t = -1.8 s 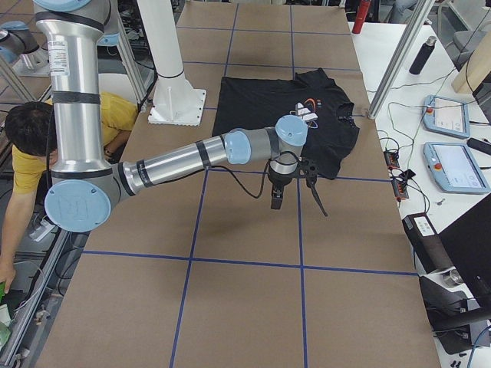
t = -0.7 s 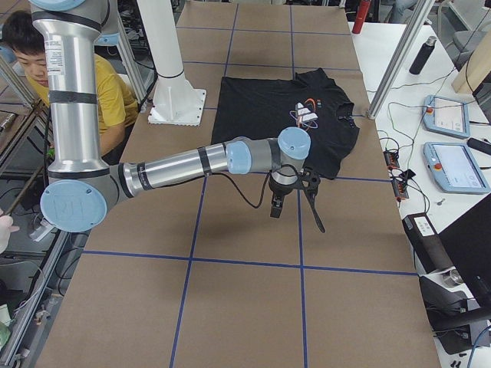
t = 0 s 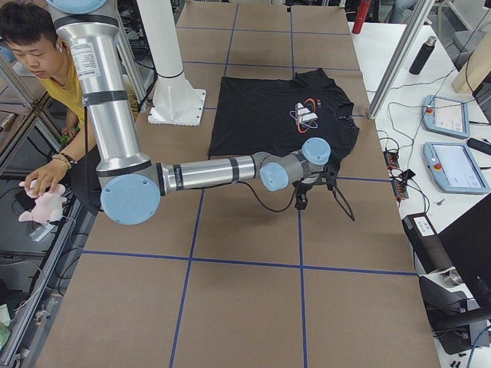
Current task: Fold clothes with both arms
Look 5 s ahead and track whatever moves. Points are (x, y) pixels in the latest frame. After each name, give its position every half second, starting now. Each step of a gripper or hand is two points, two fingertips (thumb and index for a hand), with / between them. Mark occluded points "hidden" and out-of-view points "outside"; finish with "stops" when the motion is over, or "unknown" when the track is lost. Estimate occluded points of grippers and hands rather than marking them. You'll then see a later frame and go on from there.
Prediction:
pink plush toy: (46, 205) (60, 184) (74, 163) (74, 155) (72, 158) (72, 160) (75, 162) (81, 164) (87, 166) (81, 157) (75, 147)
hand on the left: outside outside (89, 149)/(83, 152) (85, 147)/(78, 149) (66, 150)/(62, 160) (57, 151)/(55, 162) (59, 150)/(58, 159) (66, 148)/(64, 155) (73, 146)/(71, 152) (80, 147)/(81, 153) (88, 148)/(91, 155)
hand on the right: (27, 184)/(32, 193) (57, 167)/(59, 178) (86, 151)/(84, 164) (86, 147)/(84, 163) (86, 149)/(82, 162) (86, 150)/(82, 162) (84, 149)/(80, 161) (80, 148)/(77, 157) (76, 146)/(73, 153) (65, 137)/(64, 144) (55, 127)/(56, 135)
robot's left gripper: (290, 6)/(287, 12) (290, 8)/(287, 14) (293, 8)/(290, 13) (294, 8)/(290, 13) (294, 8)/(291, 13) (294, 9)/(291, 14) (294, 9)/(291, 14) (294, 9)/(292, 14) (299, 17)/(295, 22) (307, 37)/(304, 41) (315, 54)/(311, 58)
robot's right gripper: (298, 183)/(300, 204) (330, 162)/(333, 181) (334, 162)/(339, 178) (333, 168)/(337, 182) (333, 177)/(334, 181) (337, 161)/(337, 161) (326, 132)/(326, 132) (323, 125)/(323, 125) (323, 120)/(322, 126) (308, 116)/(306, 132) (294, 126)/(291, 144)

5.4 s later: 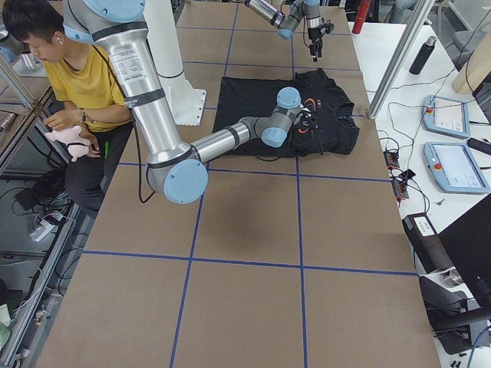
pink plush toy: (71, 140) (35, 153) (2, 165) (2, 165) (2, 165) (2, 165) (2, 165) hidden hidden hidden hidden
hand on the left: (94, 149)/(98, 156) (93, 150)/(93, 156) (92, 151)/(89, 156) (94, 150)/(91, 156) (95, 149)/(92, 156) (94, 149)/(91, 156) (92, 151)/(89, 157) (87, 158)/(81, 163) (82, 166)/(73, 170) (77, 171)/(66, 174) (75, 168)/(63, 170)
robot's left gripper: (320, 60)/(315, 65) (320, 67)/(316, 71) (320, 70)/(317, 74) (321, 70)/(321, 70) (318, 71)/(318, 71) (320, 84)/(320, 84) (323, 81)/(323, 84) (311, 73)/(310, 76) (306, 69)/(306, 71) stops
robot's right gripper: (294, 128)/(291, 146) (294, 129)/(291, 147) (294, 129)/(291, 146) (293, 127)/(290, 145) (293, 127)/(290, 145) (293, 128)/(290, 146) (293, 126)/(290, 144) (279, 128)/(273, 144) (242, 137)/(233, 152) (222, 145)/(212, 159) (216, 144)/(208, 156)

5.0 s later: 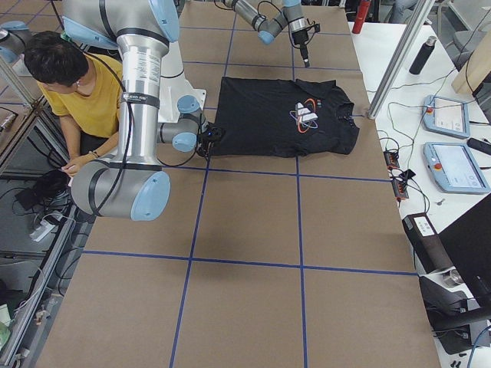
hand on the left: (74, 168)/(63, 170) (77, 167)/(67, 171) (79, 166)/(70, 171) (75, 166)/(65, 170) (71, 166)/(61, 169) (68, 166)/(56, 168) outside outside outside (67, 158)/(59, 165) (66, 160)/(57, 168)
robot's left gripper: (306, 67)/(306, 68) (306, 67)/(306, 68) (306, 67)/(306, 69) (306, 67)/(306, 68) (304, 66)/(305, 67) (285, 58)/(287, 58) (260, 58)/(263, 57) (238, 69)/(242, 70) (225, 76)/(229, 79) (221, 75)/(224, 79) (219, 74)/(222, 78)
robot's right gripper: (216, 144)/(208, 156) (214, 146)/(207, 157) (212, 149)/(206, 157) (209, 152)/(208, 153) (207, 147)/(207, 147) (204, 142)/(203, 142) (203, 137)/(203, 138) stops

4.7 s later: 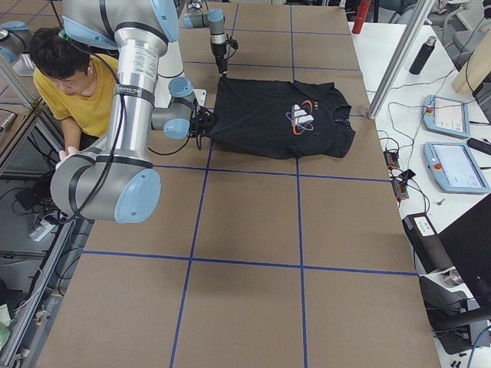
black T-shirt: (280, 119) (280, 119) (280, 119) (280, 118) (279, 118) (276, 117) (270, 116) (281, 118) (289, 119) (293, 119) (297, 119)
hand on the left: (67, 158)/(59, 165) (65, 161)/(56, 170) (64, 164)/(54, 175) (61, 160)/(53, 171) (59, 156)/(51, 167) (57, 151)/(50, 160) (57, 146)/(51, 152) (60, 149)/(56, 160) (62, 151)/(58, 165) (62, 147)/(55, 162) (63, 144)/(53, 159)
robot's left gripper: (220, 74)/(223, 78) (219, 75)/(222, 79) (218, 76)/(221, 80) (219, 78)/(220, 80) (220, 77)/(220, 77) (216, 63)/(217, 63) (219, 51)/(219, 51) (250, 53)/(250, 53) (287, 57)/(287, 57) (306, 58)/(306, 58) (314, 64)/(314, 64)
robot's right gripper: (202, 135)/(202, 136) (202, 135)/(202, 136) (202, 135)/(201, 136) (202, 135)/(201, 136) (202, 135)/(201, 135) (196, 128)/(196, 128) (200, 117)/(200, 118) (236, 115)/(236, 116) (281, 120)/(281, 121) (313, 127)/(312, 127) (322, 141)/(322, 141)

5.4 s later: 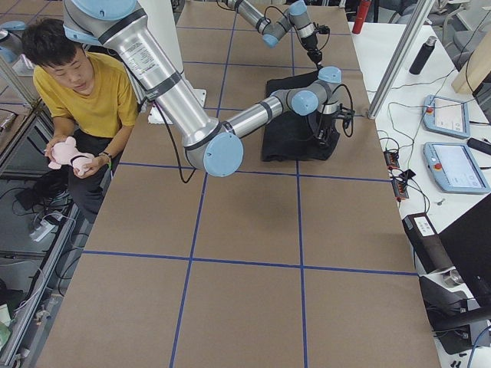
black T-shirt: (299, 120) (299, 120) (299, 120) (299, 120) (299, 120) (299, 120) (299, 120) (296, 123) (281, 125) (258, 127) (250, 127)
pink plush toy: (70, 156) (62, 142) (54, 127) (62, 132) (79, 153) (71, 153) (64, 153) stops
hand on the left: (63, 141)/(51, 157) (54, 127)/(43, 140) (46, 112)/(35, 122) (55, 119)/(45, 130) (76, 142)/(65, 158) (64, 142)/(55, 156) (52, 142)/(44, 155) stops
hand on the right: (84, 164)/(76, 174) (85, 165)/(76, 175) (86, 167)/(76, 175) (86, 164)/(74, 171) (86, 158)/(72, 164) (84, 158)/(75, 165) (82, 159)/(77, 167) stops
robot's left gripper: (318, 69)/(318, 69) (319, 71)/(321, 72) (318, 70)/(322, 71) (318, 70)/(322, 71) (318, 70)/(322, 71) (318, 70)/(322, 72) (317, 70)/(322, 72) (317, 70)/(322, 72) (317, 70)/(322, 72) (315, 68)/(320, 69) (304, 63)/(308, 63)
robot's right gripper: (323, 146)/(323, 146) (326, 147)/(325, 149) (325, 135)/(317, 147) (294, 141)/(282, 155) (276, 149)/(265, 163) (265, 153)/(257, 162) (264, 152)/(261, 156) (261, 154)/(261, 154) (241, 145)/(241, 145) (200, 124)/(199, 124) (190, 112)/(181, 121)

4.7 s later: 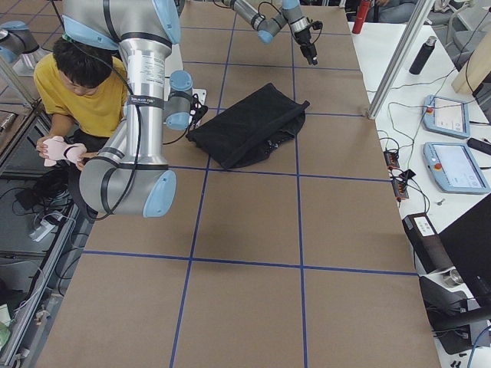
black T-shirt: (250, 127) (250, 127) (250, 127) (250, 127) (250, 127) (250, 127) (254, 125) (262, 120) (275, 112) (284, 108) (287, 109)
pink plush toy: (63, 152) (65, 151) (67, 150) (67, 149) (66, 149) (66, 149) (66, 149) (67, 149) (68, 152) (70, 156) (72, 161)
hand on the left: (48, 141)/(43, 154) (50, 140)/(45, 153) (53, 140)/(47, 152) (54, 139)/(47, 151) (53, 138)/(46, 150) (53, 136)/(45, 149) (54, 136)/(45, 149) (55, 136)/(47, 149) (60, 139)/(51, 152) (65, 143)/(55, 155) (68, 147)/(59, 158)
hand on the right: (81, 156)/(78, 166) (82, 156)/(79, 166) (82, 156)/(79, 166) (83, 156)/(80, 165) (83, 156)/(80, 165) (83, 156)/(80, 165) (84, 156)/(80, 165) (84, 156)/(80, 165) (85, 157)/(82, 167) (86, 160)/(83, 170) (87, 164)/(85, 175)
robot's left gripper: (312, 66)/(316, 67) (297, 63)/(302, 64) (270, 76)/(274, 79) (263, 83)/(267, 86) (263, 85)/(266, 89) (264, 86)/(267, 89) (267, 87)/(267, 87) (277, 80)/(277, 80) (305, 72)/(305, 72) (330, 78)/(330, 78) (336, 78)/(337, 80)
robot's right gripper: (190, 118)/(187, 120) (198, 109)/(188, 120) (220, 108)/(207, 121) (225, 112)/(212, 126) (227, 114)/(214, 128) (227, 114)/(214, 128) (227, 114)/(214, 128) (227, 114)/(214, 127) (229, 113)/(216, 127) (232, 113)/(219, 127) (240, 111)/(227, 124)

